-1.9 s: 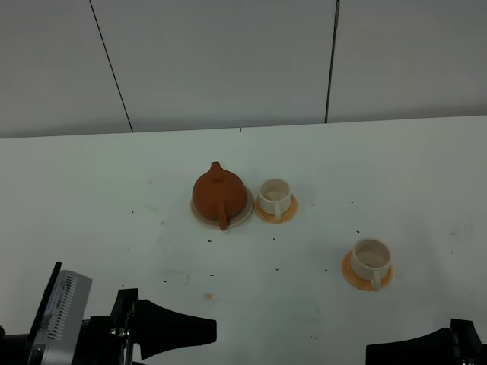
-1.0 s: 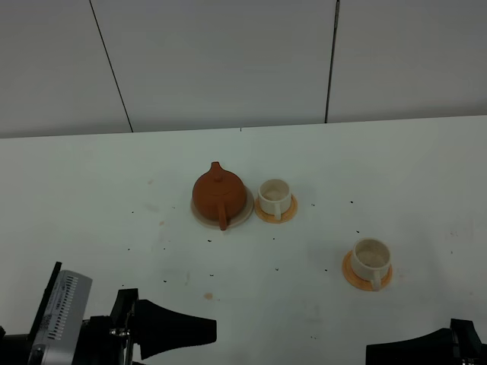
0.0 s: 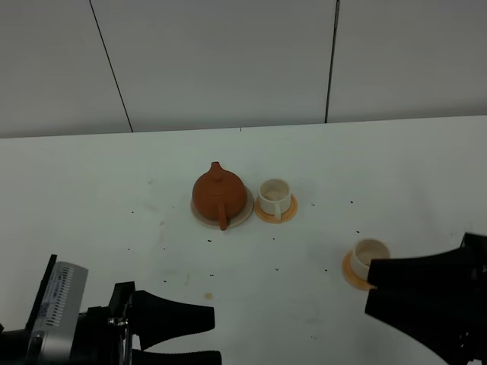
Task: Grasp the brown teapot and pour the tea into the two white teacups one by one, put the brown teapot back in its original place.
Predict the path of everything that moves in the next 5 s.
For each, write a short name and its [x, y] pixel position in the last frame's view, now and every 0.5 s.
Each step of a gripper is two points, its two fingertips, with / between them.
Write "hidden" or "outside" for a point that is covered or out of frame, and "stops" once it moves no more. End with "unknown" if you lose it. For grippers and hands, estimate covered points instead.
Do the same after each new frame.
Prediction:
left gripper: [213, 318]/[220, 360] [212, 316]/[220, 358] [207, 313]/[219, 354] [207, 313]/[219, 354] [207, 313]/[219, 354] [207, 313]/[219, 354] [208, 313]/[219, 354] [208, 313]/[219, 354] [208, 313]/[219, 354] [207, 313]/[219, 354] [206, 313]/[219, 350]

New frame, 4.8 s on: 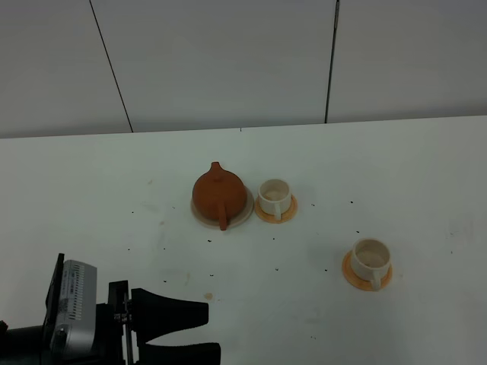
left gripper: [207, 313]/[219, 354] [204, 313]/[218, 345] [200, 292]/[214, 318] [180, 201]/[194, 230] [147, 136]/[157, 159] [165, 143]/[160, 163] [180, 160]/[183, 175] [194, 179]/[210, 188] [202, 185]/[224, 191] [204, 183]/[227, 188] [203, 195]/[225, 198]

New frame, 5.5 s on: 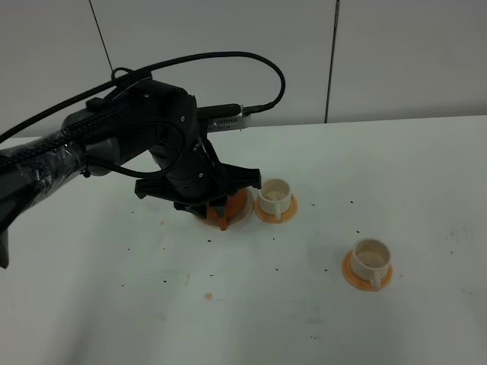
left gripper: [201, 214]/[222, 214] [182, 208]/[203, 205] [186, 197]/[209, 193] [189, 203]/[214, 199] [202, 207]/[227, 203] [206, 213]/[233, 209] [211, 213]/[238, 208] [212, 218]/[239, 213] stops

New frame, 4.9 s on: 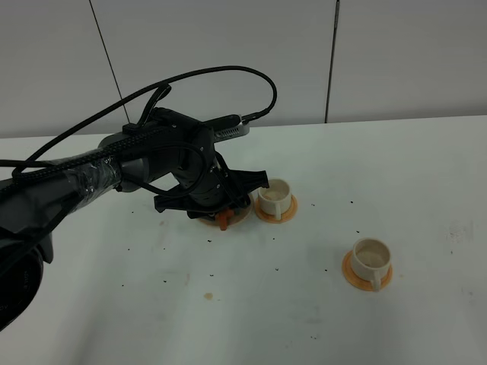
left gripper: [212, 219]/[239, 213] [212, 219]/[238, 212] [211, 217]/[234, 212] [215, 217]/[232, 212] [218, 215]/[230, 212] [217, 216]/[229, 213] [216, 216]/[229, 214] [217, 215]/[230, 213] [218, 216]/[231, 213] [214, 212]/[227, 209] [208, 213]/[221, 212]

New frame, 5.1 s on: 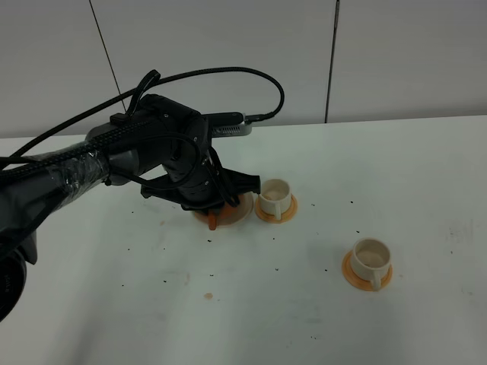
brown teapot: [215, 193] [211, 186] [209, 183] [207, 180] [208, 170] [206, 159] [203, 155] [212, 150] [219, 154] [219, 158] [218, 163]
left gripper: [207, 214]/[220, 213] [197, 203]/[209, 204] [194, 198]/[206, 199] [192, 194]/[202, 195] [187, 185]/[196, 186] [177, 173]/[184, 175] [168, 166]/[175, 169] [175, 160]/[181, 163] [182, 163]/[188, 166] [184, 168]/[189, 171] [182, 172]/[187, 176]

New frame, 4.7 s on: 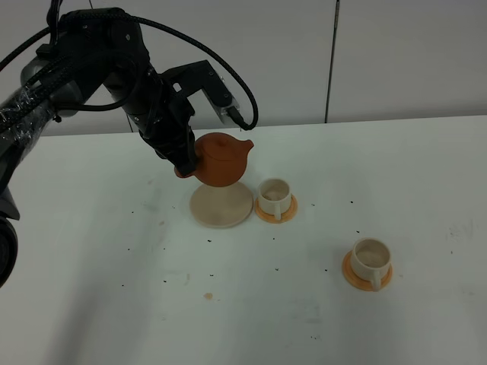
brown teapot: [219, 159] [218, 165] [217, 172] [217, 172] [218, 164] [218, 158] [227, 157] [227, 158] [223, 161] stops
left gripper: [183, 169]/[189, 173] [181, 174]/[186, 178] [179, 180]/[183, 184] [179, 181]/[183, 186] [184, 178]/[187, 183] [185, 176]/[187, 182] [190, 176]/[191, 182] [188, 176]/[187, 183] [182, 176]/[181, 183] [180, 175]/[178, 182] [178, 173]/[176, 180]

